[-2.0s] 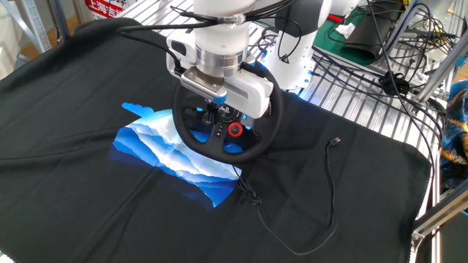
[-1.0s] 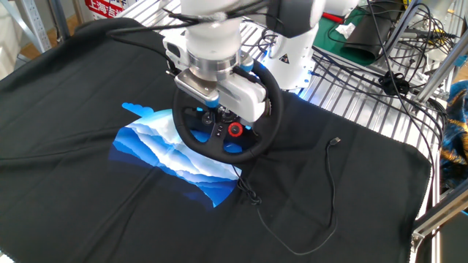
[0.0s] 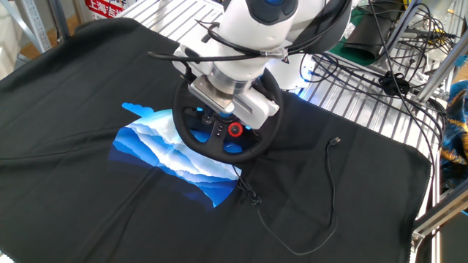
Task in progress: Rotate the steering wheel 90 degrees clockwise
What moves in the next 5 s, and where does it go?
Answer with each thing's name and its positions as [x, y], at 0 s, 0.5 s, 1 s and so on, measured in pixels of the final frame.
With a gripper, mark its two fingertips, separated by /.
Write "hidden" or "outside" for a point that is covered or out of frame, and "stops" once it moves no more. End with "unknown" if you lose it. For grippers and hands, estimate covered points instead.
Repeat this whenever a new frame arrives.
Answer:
gripper: [209, 112]/[209, 112] [207, 112]/[207, 112] [207, 112]/[207, 112] [207, 112]/[207, 112] [207, 111]/[207, 111] [207, 109]/[207, 109] [207, 107]/[207, 107] [200, 100]/[200, 100] [188, 91]/[188, 91] [184, 86]/[184, 86] [188, 83]/[188, 83]

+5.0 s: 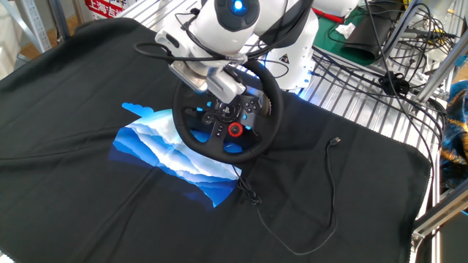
gripper: [188, 83]/[188, 83] [189, 82]/[189, 82] [189, 82]/[189, 82] [189, 82]/[189, 82] [189, 82]/[189, 82] [190, 81]/[190, 81] [190, 80]/[190, 80] [190, 80]/[190, 80] [190, 80]/[190, 80] [190, 80]/[190, 80] [177, 69]/[202, 92]

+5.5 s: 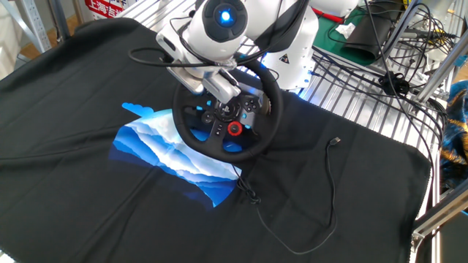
black gaming steering wheel: [228, 110] [228, 109] [228, 109] [228, 109] [228, 109] [228, 109] [224, 109] [224, 109] [222, 108] [217, 108] [216, 107]
gripper: [178, 70]/[203, 93] [177, 57]/[202, 80] [178, 57]/[203, 80] [179, 59]/[203, 82] [177, 60]/[202, 82] [177, 60]/[202, 82] [177, 60]/[202, 82] [181, 63]/[199, 79] [187, 64]/[194, 71] [187, 59]/[193, 66] [187, 58]/[193, 66]

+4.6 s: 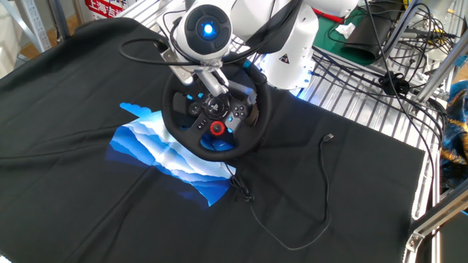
gripper: [187, 58]/[193, 66] [187, 58]/[193, 66] [187, 57]/[192, 65] [187, 56]/[192, 65] [187, 56]/[192, 64] [186, 58]/[192, 66] [185, 63]/[192, 70] [185, 66]/[191, 74] [185, 70]/[191, 77] stops

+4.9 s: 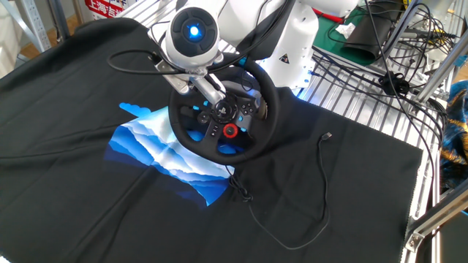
gripper: [185, 71]/[191, 78] [185, 72]/[192, 79] [187, 72]/[194, 79] [187, 72]/[194, 79] [187, 72]/[194, 79] [187, 72]/[194, 79] [187, 72]/[194, 79] [181, 63]/[204, 87] [183, 47]/[207, 72] [187, 45]/[212, 70] [192, 43]/[217, 68]

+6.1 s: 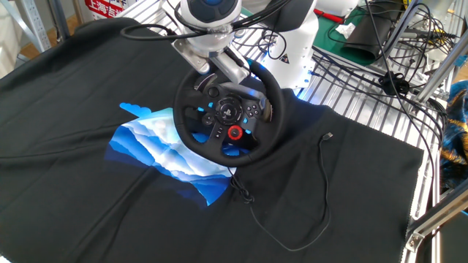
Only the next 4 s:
gripper: [192, 43]/[217, 68] [213, 57]/[213, 57] [233, 66]/[233, 66] [240, 72]/[240, 72] [244, 76]/[244, 76] [244, 76]/[244, 76] [244, 76]/[244, 76] [246, 77]/[246, 77] [259, 88]/[259, 88]

